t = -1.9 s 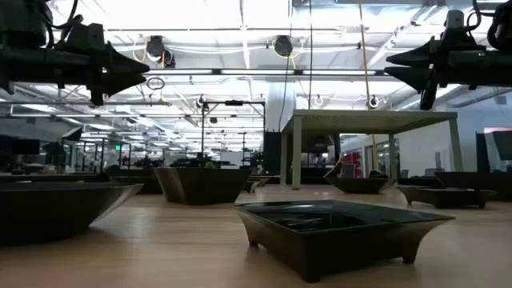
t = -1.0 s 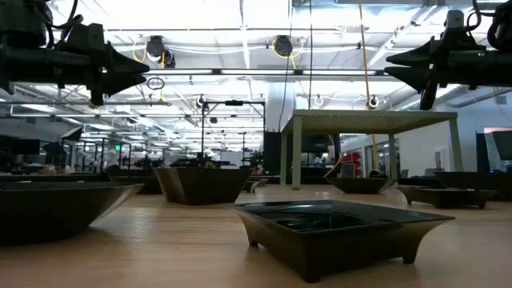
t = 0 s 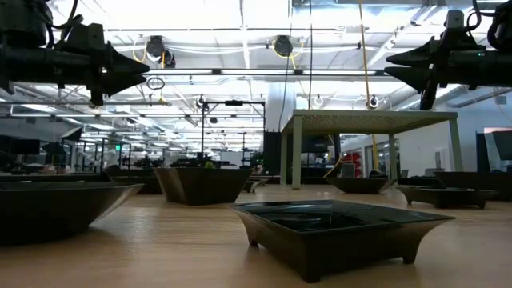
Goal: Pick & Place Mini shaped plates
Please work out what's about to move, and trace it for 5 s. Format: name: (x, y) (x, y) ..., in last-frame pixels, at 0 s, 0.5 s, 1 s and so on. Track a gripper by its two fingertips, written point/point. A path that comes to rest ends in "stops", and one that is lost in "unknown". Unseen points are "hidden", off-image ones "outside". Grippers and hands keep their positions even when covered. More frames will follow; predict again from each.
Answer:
robot's right gripper: (385, 76)/(384, 84) (385, 76)/(384, 84) (385, 76)/(384, 84) (385, 76)/(384, 84) (385, 76)/(384, 84) (385, 76)/(384, 84) (386, 76)/(386, 85) (388, 68)/(388, 77) (389, 68)/(389, 76) (395, 50)/(393, 59) (380, 51)/(381, 59)

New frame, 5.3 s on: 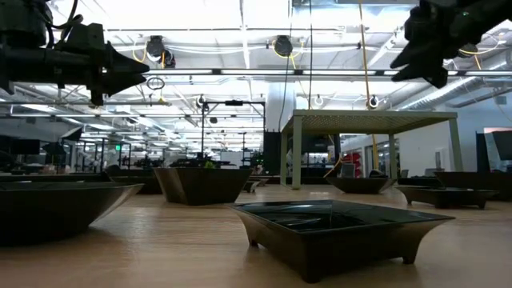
black flared mini dish: (480, 186) (480, 186) (480, 186) (480, 186) (487, 182) (442, 141) (383, 92) (381, 90) (393, 100) (394, 109) (394, 110)
robot's right gripper: (391, 69)/(392, 81) (423, 103)/(420, 115) (469, 148)/(463, 157) (464, 194)/(472, 190) (482, 197)/(484, 196) (400, 94)/(400, 94) (357, 74)/(357, 73) (371, 96)/(371, 96) (387, 108)/(387, 108) (390, 109)/(389, 107) (377, 81)/(379, 84)

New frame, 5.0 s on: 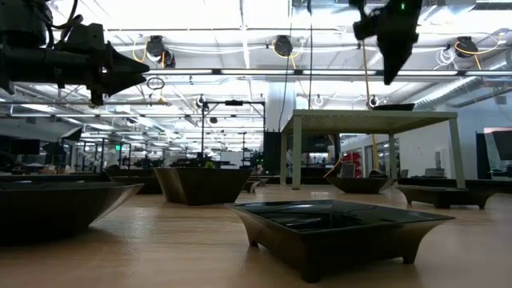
black shallow mini bowl: (361, 185) (361, 185) (361, 185) (361, 185) (360, 180) (356, 152) (353, 125) (351, 102) (356, 109) stops
robot's right gripper: (381, 83)/(383, 85) (384, 123)/(380, 128) (379, 179)/(372, 176) (377, 195)/(369, 189) (367, 177)/(367, 177) (334, 41)/(334, 41) (326, 88)/(326, 88) (343, 105)/(343, 105) (344, 109)/(347, 108) (322, 63)/(327, 72) (365, 19)/(359, 38)

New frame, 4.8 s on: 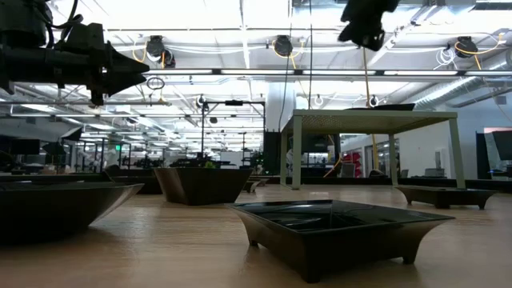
black curved mini plate: hidden hidden hidden hidden hidden hidden hidden hidden (336, 43) (345, 72) (353, 96)
robot's left gripper: (148, 77)/(150, 68) (148, 77)/(150, 68) (148, 77)/(150, 67) (148, 76)/(149, 62) (147, 77)/(148, 63) (148, 76)/(149, 61) (149, 75)/(149, 60) (148, 75)/(149, 60) (146, 71)/(147, 56) (143, 65)/(144, 51) (143, 48)/(144, 34)
robot's right gripper: (342, 22)/(341, 38) (405, 50)/(396, 67) (452, 28)/(434, 49) (483, 14)/(456, 39) outside/(495, 115) outside outside outside (347, 43)/(347, 43) (351, 74)/(351, 74) (355, 88)/(355, 88)

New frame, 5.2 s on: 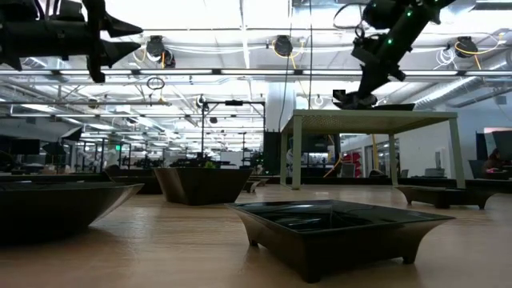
robot's right gripper: (358, 99)/(358, 99) (356, 101)/(357, 102) (353, 72)/(358, 73) (355, 99)/(362, 99) (356, 104)/(360, 104) (352, 92)/(352, 92) (354, 90)/(357, 90) (347, 104)/(358, 108) (346, 108)/(358, 112) (355, 113)/(359, 114) (354, 101)/(354, 101)

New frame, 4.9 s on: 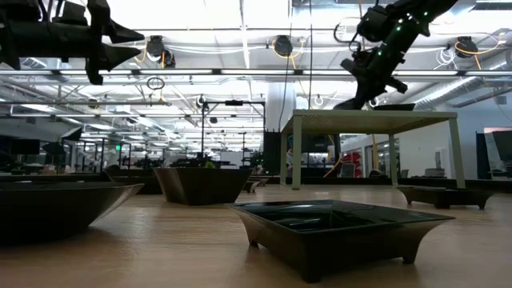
black square footed plate: (446, 197) (446, 197) (446, 197) (446, 197) (446, 197) (446, 197) (445, 197) (442, 197) (440, 197) (410, 147) (362, 82)
robot's left gripper: (142, 49)/(145, 36) (142, 49)/(145, 37) (142, 49)/(145, 37) (142, 49)/(145, 36) (143, 50)/(144, 36) (143, 50)/(144, 35) (143, 51)/(144, 35) (145, 54)/(146, 39) (146, 59)/(147, 44) stops
robot's right gripper: (355, 106)/(355, 106) (349, 102)/(349, 102) (349, 95)/(355, 97) (340, 59)/(345, 64) (342, 45)/(340, 55) (396, 62)/(383, 74) (455, 147)/(431, 151) (494, 184)/(457, 186) (479, 213)/(456, 211) (428, 145)/(428, 145) (341, 51)/(341, 51)

